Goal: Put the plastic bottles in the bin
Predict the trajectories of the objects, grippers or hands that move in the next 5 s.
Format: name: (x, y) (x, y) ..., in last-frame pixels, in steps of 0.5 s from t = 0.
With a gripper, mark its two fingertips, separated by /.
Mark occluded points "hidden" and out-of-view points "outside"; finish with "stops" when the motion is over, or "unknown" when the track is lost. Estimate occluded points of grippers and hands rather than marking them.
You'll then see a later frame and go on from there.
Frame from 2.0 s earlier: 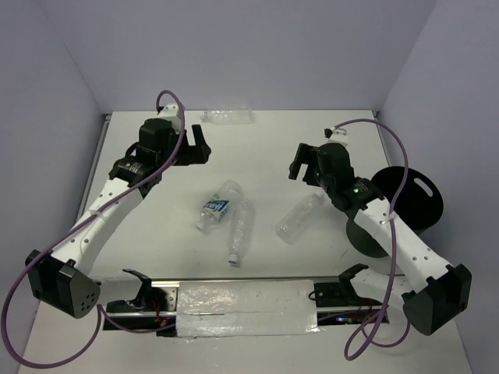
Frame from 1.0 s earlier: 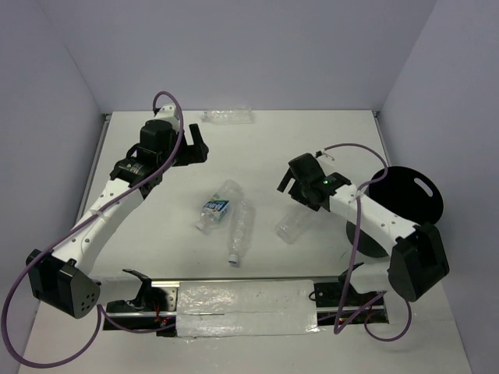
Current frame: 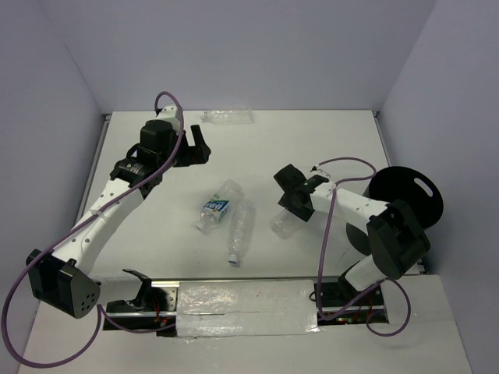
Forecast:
clear plastic bottle: (295, 213) (302, 160) (397, 159) (420, 172) hidden hidden (388, 205) (388, 205) hidden hidden hidden
clear plastic bottle: (240, 231) (240, 231) (240, 231) (240, 231) (240, 231) (240, 231) (240, 231) (248, 225) (344, 167) (412, 169) (417, 179)
robot's left gripper: (185, 152)/(211, 150) (182, 154)/(209, 152) (185, 155)/(211, 152) (190, 154)/(216, 152) (192, 155)/(217, 152) (183, 164)/(209, 158) (156, 157)/(182, 145) (160, 159)/(185, 147) (164, 159)/(189, 147) (168, 160)/(193, 148) (170, 158)/(194, 147)
robot's right gripper: (287, 205)/(302, 215) (291, 156)/(308, 164) (394, 152)/(414, 166) (396, 176)/(416, 189) (390, 173)/(419, 194) (290, 151)/(321, 157) (233, 211)/(260, 212) (243, 216)/(259, 216) (341, 139)/(361, 148) (427, 159)/(445, 176) (415, 160)/(443, 185)

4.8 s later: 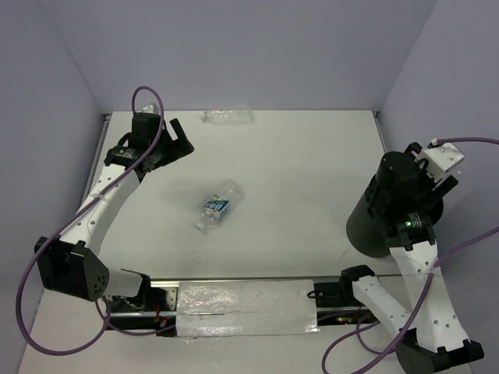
clear plastic bottle: (417, 179) hidden hidden (387, 196) (387, 196) (387, 196) hidden (387, 196) (387, 196) hidden hidden
plastic bottle with blue-green label: (218, 206) (218, 206) (218, 206) (218, 206) (218, 204) (227, 190) (245, 168) (245, 170) (248, 168) (294, 155) (361, 165)
robot's left gripper: (169, 159)/(194, 147) (171, 159)/(195, 147) (172, 161)/(196, 151) (206, 194)/(231, 198) (207, 205)/(227, 210) (226, 184)/(244, 189) (246, 168)/(259, 173) (245, 168)/(258, 173) (242, 166)/(259, 172) (233, 166)/(249, 175) (213, 152)/(232, 153)
robot's right gripper: (425, 163)/(447, 185) (408, 152)/(439, 176) (287, 147)/(318, 153) (270, 158)/(300, 163) (274, 157)/(304, 163) (273, 152)/(303, 159) (259, 139)/(288, 145) (243, 139)/(270, 147) (247, 141)/(264, 147) (289, 125)/(308, 133) (429, 141)/(450, 161)

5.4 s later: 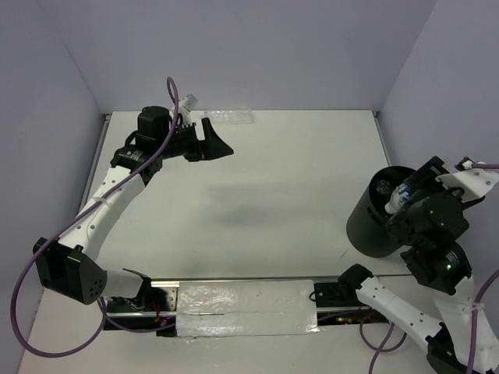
plastic bottle with blue-green label: (412, 187) hidden hidden hidden (399, 221) (399, 221) (399, 221) hidden hidden (399, 221) (399, 221)
robot's left gripper: (216, 153)/(234, 151) (217, 154)/(234, 153) (218, 158)/(237, 153) (199, 145)/(220, 132) (186, 140)/(205, 124) (175, 128)/(195, 111) (179, 133)/(198, 117) (185, 134)/(202, 117) (203, 131)/(212, 110) (216, 125)/(219, 104) (220, 123)/(221, 102)
robot's right gripper: (433, 164)/(456, 182) (400, 164)/(434, 186) (406, 144)/(441, 168) (309, 118)/(335, 111) (280, 86)/(310, 82) (267, 72)/(308, 84) (196, 98)/(241, 98) (248, 136)/(280, 138) (266, 168)/(296, 172) (282, 168)/(312, 174) (280, 173)/(310, 178)

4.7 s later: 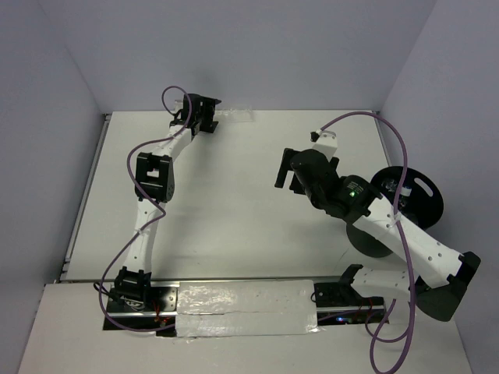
clear plastic bottle: (229, 115) (227, 117) (227, 116) (229, 120) (239, 146) (241, 157) (243, 156) (272, 156) (357, 151) (420, 162) (423, 182)
robot's left gripper: (219, 122)/(221, 101) (220, 122)/(221, 102) (222, 120)/(222, 106) (219, 125)/(224, 111) (230, 142)/(242, 135) (233, 152)/(245, 146) (230, 155)/(247, 148) (222, 154)/(242, 149) (190, 145)/(212, 136) (196, 146)/(217, 137) (198, 147)/(219, 137)
robot's right gripper: (280, 172)/(310, 178) (280, 172)/(310, 178) (281, 172)/(311, 177) (281, 172)/(311, 176) (260, 171)/(289, 166) (232, 174)/(259, 168) (237, 169)/(250, 168) (259, 167)/(273, 168) (322, 156)/(338, 160) (414, 183)/(429, 194) (390, 189)/(420, 210)

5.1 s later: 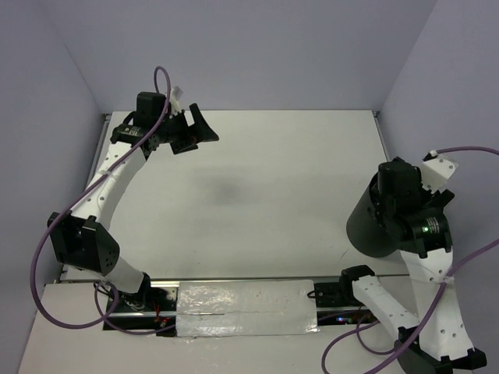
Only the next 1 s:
clear plastic bottle: (421, 185) (410, 195) (410, 196)
robot's left gripper: (199, 147)/(219, 138) (194, 146)/(216, 140) (185, 138)/(208, 134)
robot's right gripper: (394, 182)/(424, 204) (318, 134)/(348, 142) (269, 139)/(297, 142)

